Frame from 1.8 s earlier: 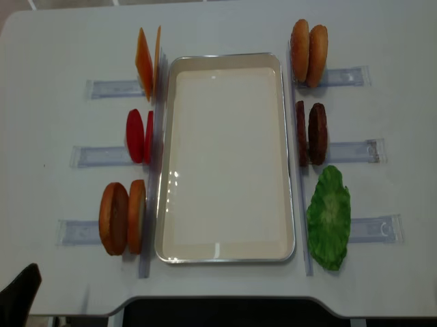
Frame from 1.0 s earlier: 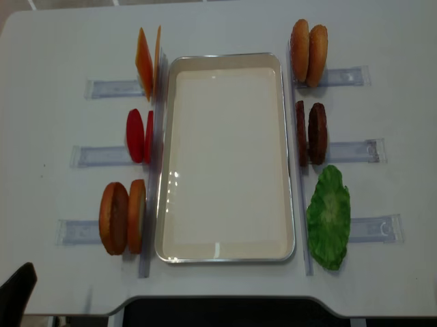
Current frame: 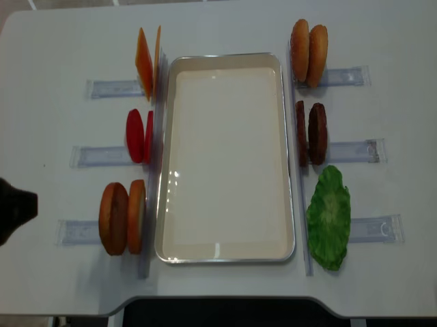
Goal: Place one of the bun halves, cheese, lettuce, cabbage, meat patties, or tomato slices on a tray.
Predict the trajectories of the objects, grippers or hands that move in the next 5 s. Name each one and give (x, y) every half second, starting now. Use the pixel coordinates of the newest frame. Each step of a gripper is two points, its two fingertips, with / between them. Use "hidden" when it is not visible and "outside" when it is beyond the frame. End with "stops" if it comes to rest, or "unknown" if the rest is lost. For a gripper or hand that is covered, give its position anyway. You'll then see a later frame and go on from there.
black robot gripper: (12, 208)/(36, 206) (14, 144)/(46, 142) (20, 145)/(56, 143) (60, 163)/(97, 162) (100, 181)/(137, 181) (109, 192)/(145, 193) (115, 199)/(149, 201) (118, 205)/(152, 207) (119, 208)/(152, 212) (117, 207)/(151, 212) (121, 210)/(149, 215)

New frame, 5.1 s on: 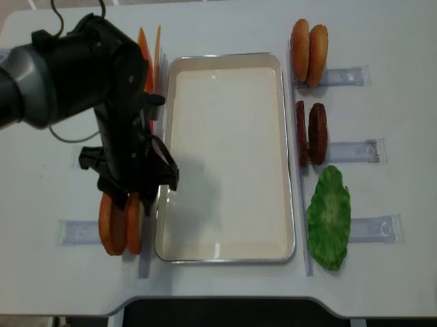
bun half with pale cut face: (137, 217) (134, 217) (133, 218) (134, 219) (124, 224) (124, 216) (145, 190) (185, 174) (206, 165) (214, 172) (221, 180)
black robot gripper: (122, 211)/(148, 215) (125, 210)/(142, 214) (126, 209)/(141, 215) (126, 211)/(141, 216) (112, 216)/(126, 220) (108, 209)/(124, 212) (127, 185)/(143, 187) (168, 171)/(182, 172) (190, 164)/(201, 164) (197, 169)/(208, 170) (204, 175)/(215, 176)

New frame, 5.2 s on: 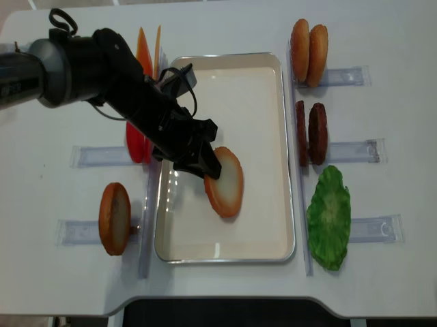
bun half with pale cut face: (224, 182) (226, 182) (226, 183) (223, 186) (218, 190) stops
black robot gripper: (206, 177)/(218, 178) (208, 178)/(220, 178) (206, 182)/(221, 180) (200, 184)/(218, 180) (186, 179)/(210, 173) (162, 165)/(193, 163) (128, 138)/(164, 143) (52, 107)/(91, 108) (12, 116)/(49, 119) (0, 188)/(17, 187) (2, 231)/(12, 228)

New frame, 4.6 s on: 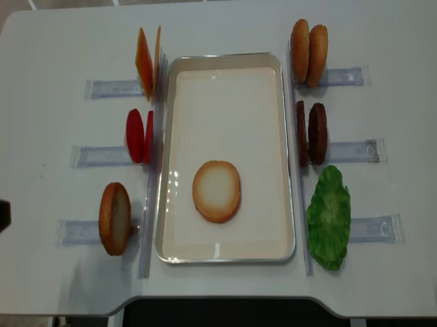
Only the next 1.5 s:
black robot gripper: (0, 217)/(10, 214) (3, 237)/(13, 234) (5, 257)/(15, 254) (7, 268)/(17, 265)

